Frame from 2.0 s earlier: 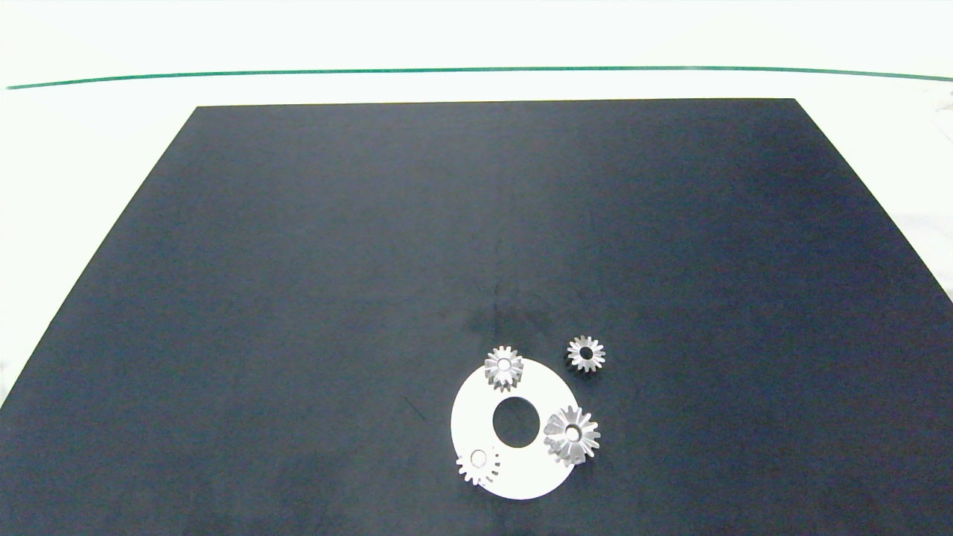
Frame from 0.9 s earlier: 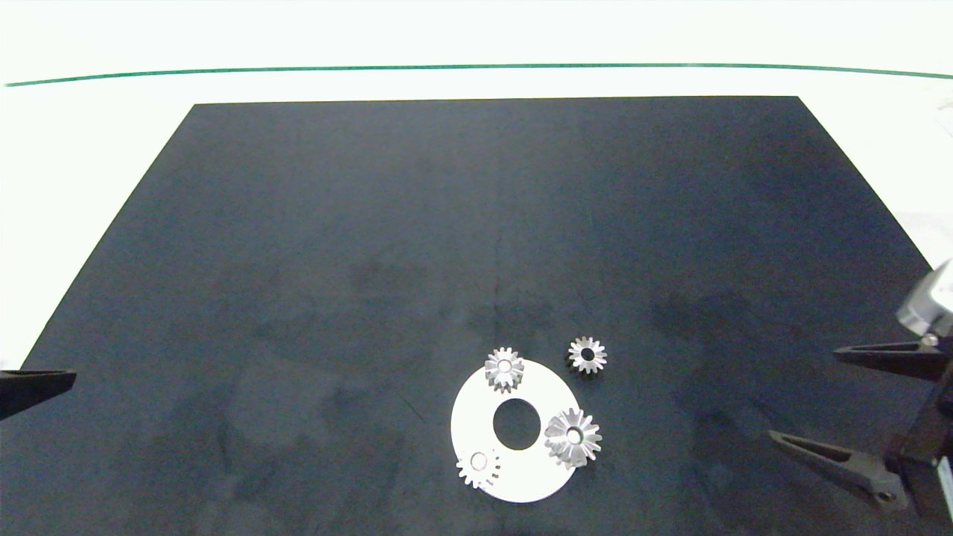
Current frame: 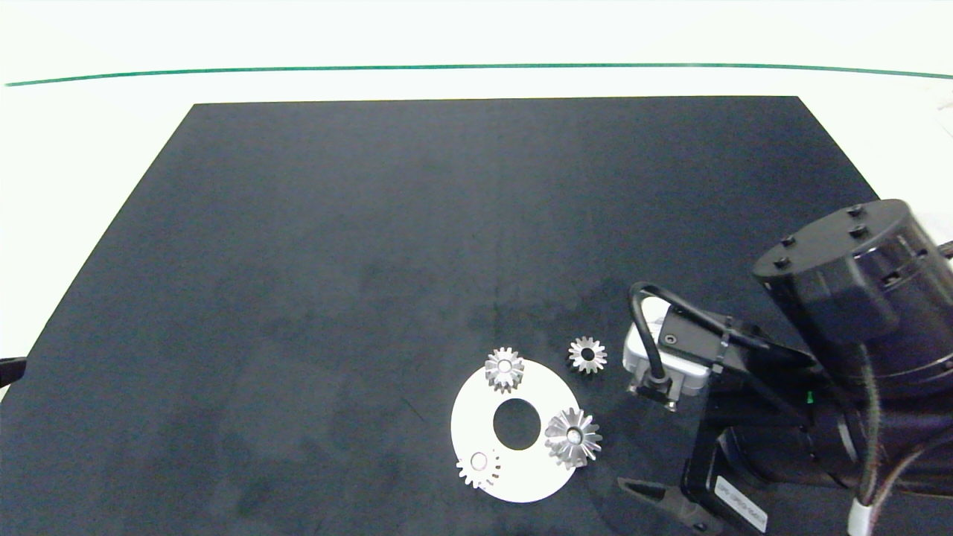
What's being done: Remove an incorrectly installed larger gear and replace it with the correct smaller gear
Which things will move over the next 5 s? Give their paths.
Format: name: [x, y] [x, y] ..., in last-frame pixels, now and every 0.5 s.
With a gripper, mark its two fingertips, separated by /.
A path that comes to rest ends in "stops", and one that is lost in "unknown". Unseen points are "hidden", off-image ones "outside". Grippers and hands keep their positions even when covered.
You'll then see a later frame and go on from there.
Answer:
large silver gear: [573, 436] [573, 436] [573, 436] [573, 436] [573, 436] [573, 436] [573, 436] [577, 434] [584, 430] [617, 441] [661, 464]
robot's right gripper: [622, 473]/[659, 368] [558, 473]/[597, 377] [538, 474]/[576, 380] [541, 473]/[574, 390] [542, 466]/[569, 398] [549, 456]/[570, 403] [555, 453]/[570, 414] [558, 449]/[570, 419] [562, 444]/[574, 414] [596, 441]/[608, 409] [647, 482]/[658, 450]

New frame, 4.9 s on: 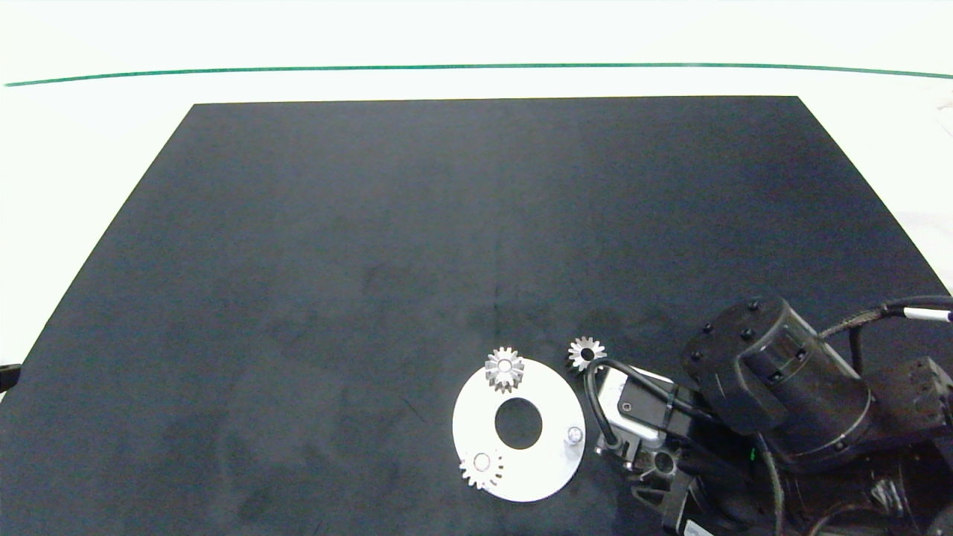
robot's right gripper: [640, 473]/[650, 441] [637, 476]/[649, 446] [627, 520]/[661, 424] [600, 446]/[647, 361] [572, 388]/[624, 316] [561, 381]/[612, 317] [559, 373]/[611, 312] [566, 367]/[613, 314] [566, 365]/[606, 322] [564, 368]/[596, 333] [566, 365]/[590, 339]

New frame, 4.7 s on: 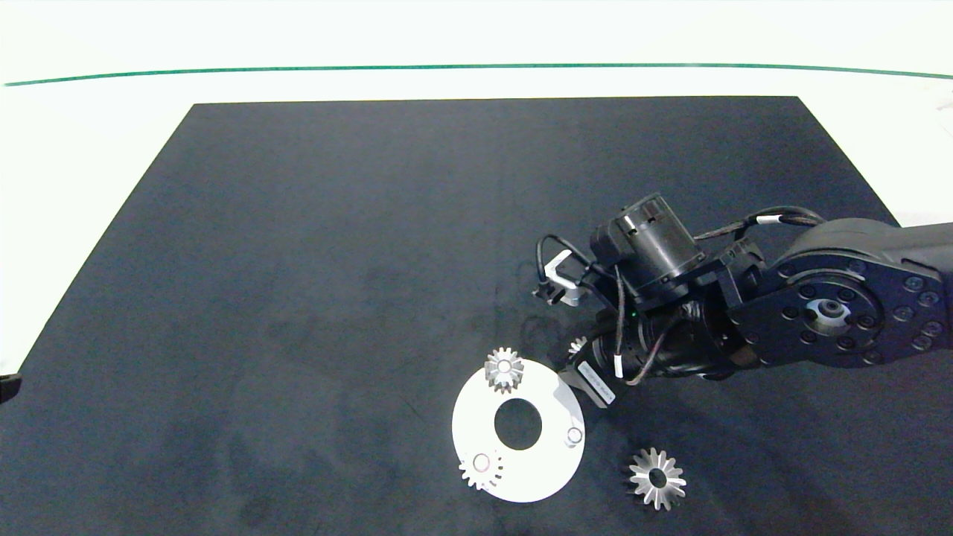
small silver gear: [587, 354] [590, 357] [593, 360] [591, 373] [584, 400] [581, 418] [577, 427] [575, 431] stops
robot's right gripper: [564, 367]/[592, 337] [570, 361]/[589, 340] [577, 360]/[589, 347] [582, 376]/[594, 361] [569, 405]/[580, 386] [570, 421]/[580, 402] [563, 434]/[574, 414] [563, 435]/[574, 416] [542, 474]/[588, 386] [544, 471]/[591, 384] [644, 419]/[718, 349]

